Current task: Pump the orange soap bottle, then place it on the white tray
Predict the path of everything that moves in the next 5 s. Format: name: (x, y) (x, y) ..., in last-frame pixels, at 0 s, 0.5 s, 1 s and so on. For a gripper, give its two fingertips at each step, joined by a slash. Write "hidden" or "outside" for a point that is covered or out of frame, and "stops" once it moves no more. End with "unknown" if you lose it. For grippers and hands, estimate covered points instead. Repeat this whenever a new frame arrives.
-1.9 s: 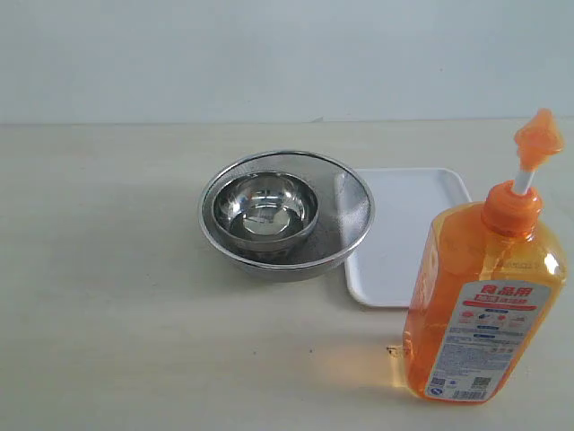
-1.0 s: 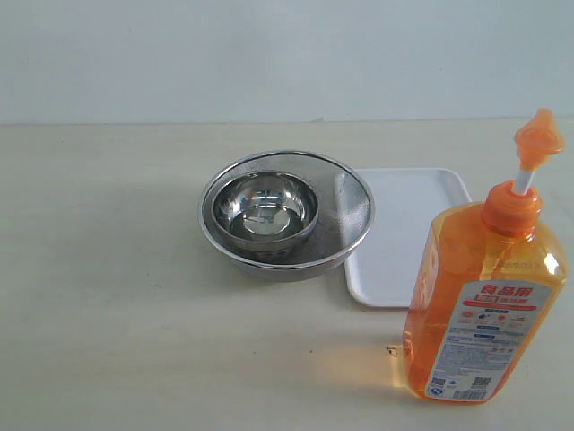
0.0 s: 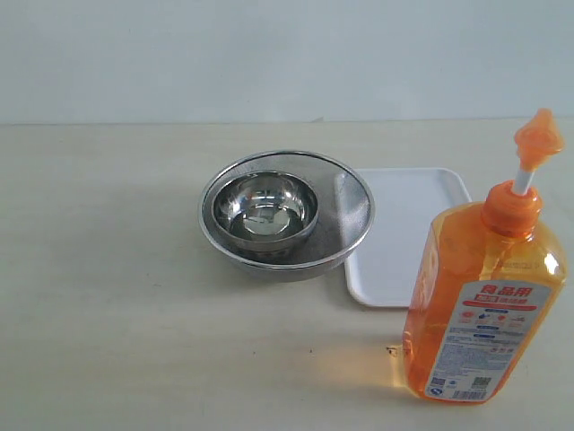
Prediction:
orange soap pump bottle: (485, 284) (485, 284) (485, 284) (485, 284) (485, 284) (485, 284) (485, 284) (485, 284) (485, 284) (485, 284) (489, 297)
robot's left gripper: outside (45, 90)/(48, 93) (200, 206)/(202, 208) (321, 284)/(323, 288) (386, 331)/(387, 336) (402, 290)/(406, 304) (399, 246)/(440, 330) (421, 220)/(460, 306) (472, 256)/(512, 350) (476, 263)/(516, 356) (488, 280)/(513, 343)

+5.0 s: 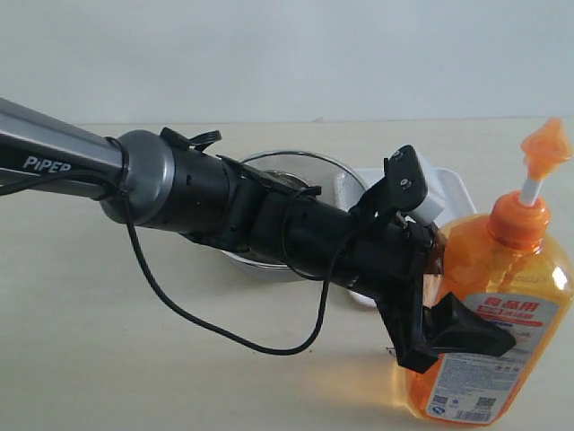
robot's right gripper: outside outside outside outside outside outside (534, 80)/(534, 80) (521, 99)/(521, 99) outside outside outside

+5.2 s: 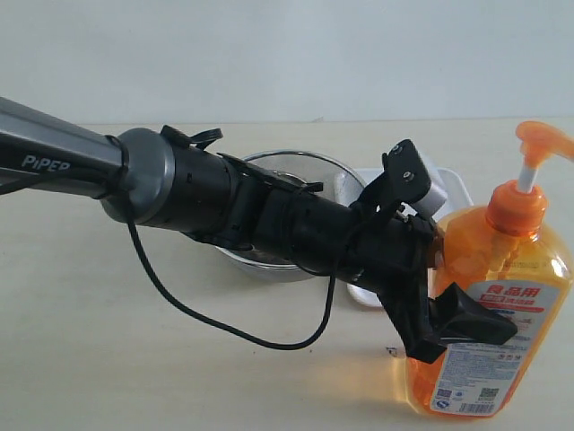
orange soap pump bottle: (491, 291) (491, 291) (491, 291) (491, 291) (492, 250) (435, 77) (121, 38) (131, 101) (176, 138) (184, 151) (184, 152)
robot's left gripper: (481, 273)/(510, 333) (481, 273)/(510, 333) (481, 273)/(510, 333) (481, 273)/(510, 333) (482, 269)/(511, 329) outside/(416, 5) outside/(158, 2) (99, 81)/(162, 107) (149, 125)/(201, 149) (155, 134)/(206, 156) (155, 136)/(207, 156)
robot's right gripper: outside outside (572, 165)/(572, 165) (568, 166)/(568, 166) outside outside outside outside outside outside outside

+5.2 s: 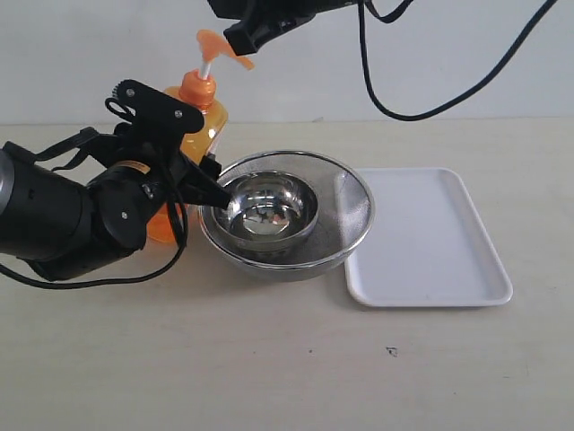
robot's right gripper: (216, 0)/(216, 0) (210, 16)/(210, 16) (216, 34)/(216, 34) (214, 45)/(214, 45) (211, 50)/(211, 50) (211, 51)/(211, 51) (211, 51)/(211, 51) (228, 15)/(228, 15) (222, 25)/(222, 25) (216, 46)/(216, 46) (210, 56)/(210, 56)

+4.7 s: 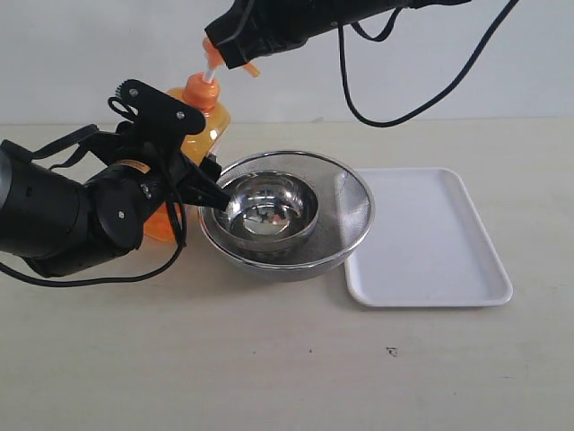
orange soap pump bottle: (185, 153) (183, 153) (183, 153) (189, 154) (166, 135) (305, 61) (383, 59) (420, 105) (457, 151) (457, 163) (456, 174)
robot's left gripper: (163, 137)/(212, 161) (160, 137)/(210, 161) (160, 137)/(210, 161) (165, 137)/(215, 162) (134, 115)/(187, 141) outside (418, 31)/(489, 53) (441, 106)/(502, 129) (431, 129)/(490, 151) (433, 154)/(489, 178) (437, 157)/(494, 182)
robot's right gripper: (213, 52)/(213, 52) (208, 56)/(208, 56) (208, 56)/(208, 56) (246, 3)/(246, 3) outside (540, 42)/(540, 42) outside stops

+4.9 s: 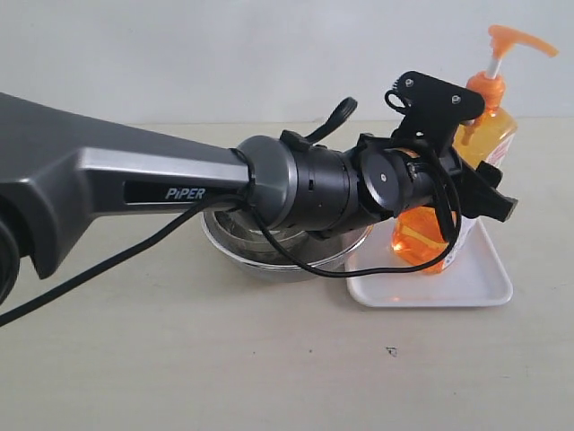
orange soap pump bottle: (457, 173) (453, 175) (451, 175) (450, 175) (450, 175) (450, 175) (447, 174) (444, 173) (443, 172) (442, 170) (439, 164)
robot's left gripper: (437, 157)/(493, 181) (428, 147)/(506, 180) (475, 91)/(565, 135) (366, 90)/(435, 110) (351, 122)/(355, 123) (366, 151)/(368, 153) (380, 143)/(383, 144) (393, 144)/(396, 145) (399, 146)/(401, 148) (405, 149)/(408, 150) (407, 149)/(409, 151)
robot's right gripper: outside outside outside outside outside (559, 154)/(559, 154) (516, 154)/(516, 154) (505, 114)/(505, 114) (495, 143)/(495, 143) (489, 145)/(489, 145) (479, 123)/(479, 123)

